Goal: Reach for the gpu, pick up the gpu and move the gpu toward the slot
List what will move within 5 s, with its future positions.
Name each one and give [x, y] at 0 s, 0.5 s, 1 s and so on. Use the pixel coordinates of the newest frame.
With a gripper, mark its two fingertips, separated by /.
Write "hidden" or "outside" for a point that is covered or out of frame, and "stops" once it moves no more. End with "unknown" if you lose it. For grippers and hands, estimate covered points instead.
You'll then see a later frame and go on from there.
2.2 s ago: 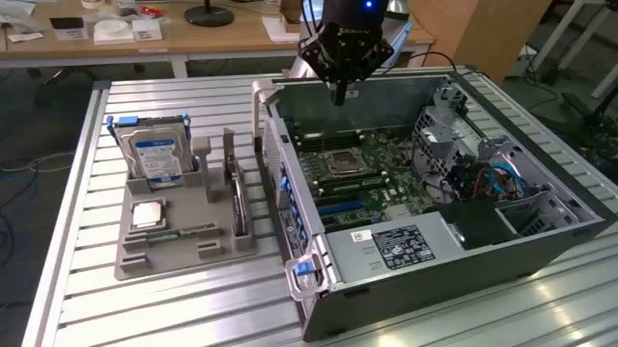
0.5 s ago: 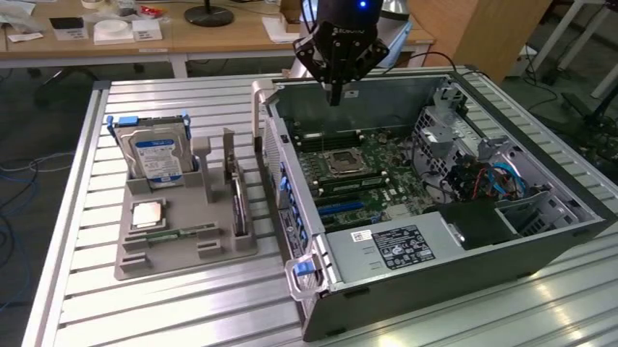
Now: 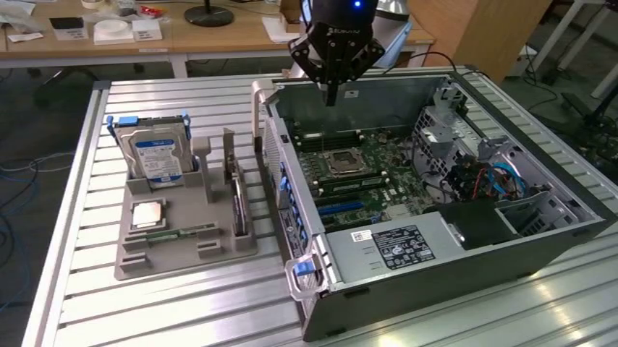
gripper: [327, 102]/[326, 102] [322, 103]/[322, 103] [318, 103]/[318, 103] [315, 103]/[314, 103] [310, 104]/[309, 104] [305, 104]/[304, 104] [299, 105]/[299, 105] [293, 105]/[293, 105] [285, 106]/[285, 106] [276, 106]/[276, 106] [265, 107]/[265, 107]

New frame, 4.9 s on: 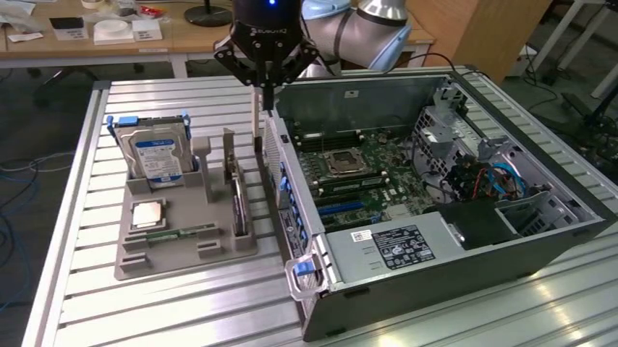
gripper: [267, 107]/[267, 107] [258, 107]/[257, 107] [249, 108]/[249, 108] [241, 108]/[240, 109] [239, 109]/[239, 109] [239, 109]/[239, 109] [239, 109]/[238, 109] [235, 109]/[235, 109] stops

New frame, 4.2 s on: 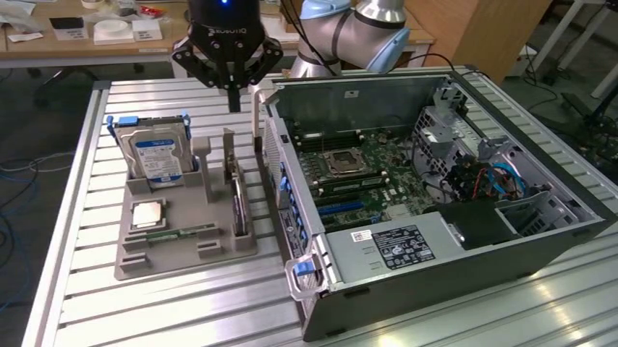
gripper: [234, 109]/[234, 109] [234, 110]/[234, 110] [233, 112]/[233, 112] [232, 114]/[232, 114] [231, 117]/[231, 117] [231, 121]/[230, 121] [231, 125]/[230, 125] stops

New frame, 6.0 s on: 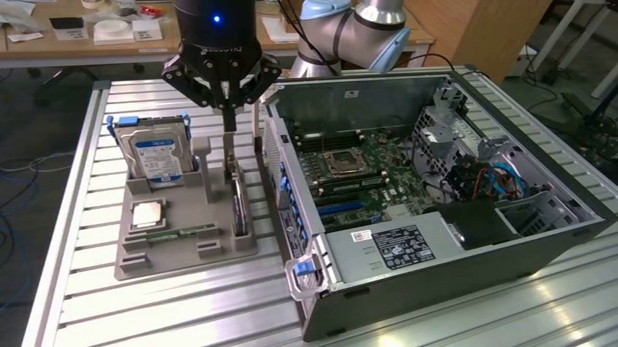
gripper: [230, 128]/[230, 129] [230, 128]/[230, 129] [238, 128]/[222, 129] [240, 128]/[220, 129] [240, 128]/[220, 129] [240, 129]/[220, 131] [240, 129]/[220, 131] [240, 129]/[220, 131] [241, 130]/[220, 132] [241, 134]/[221, 135] [241, 137]/[221, 139]

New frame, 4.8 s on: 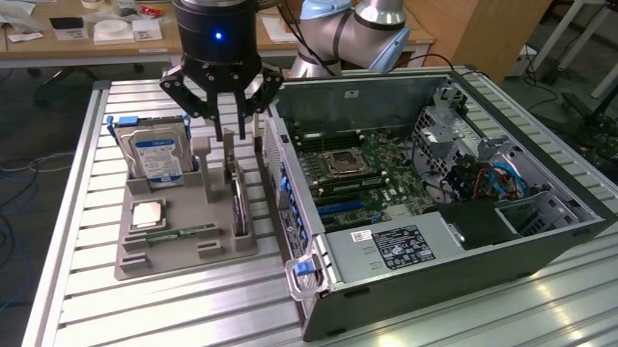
gripper: [241, 136]/[221, 138] [241, 138]/[222, 140] [241, 139]/[222, 140] [242, 141]/[222, 142] [242, 145]/[222, 146] [242, 148]/[223, 150] [242, 152]/[223, 153] [243, 154]/[224, 156] [245, 154]/[226, 156] [245, 157]/[227, 159] [246, 160]/[228, 162]

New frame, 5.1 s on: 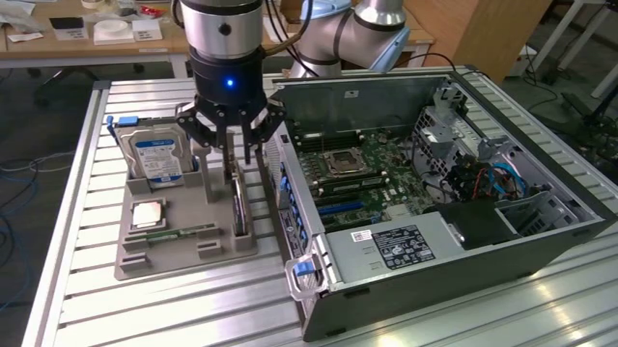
gripper: [247, 161]/[228, 163] [247, 162]/[229, 163] [247, 163]/[229, 165] [247, 167]/[229, 169] [247, 171]/[229, 173] [247, 172]/[229, 173] [247, 173]/[229, 174] [247, 176]/[230, 178] [248, 179]/[230, 180] stops

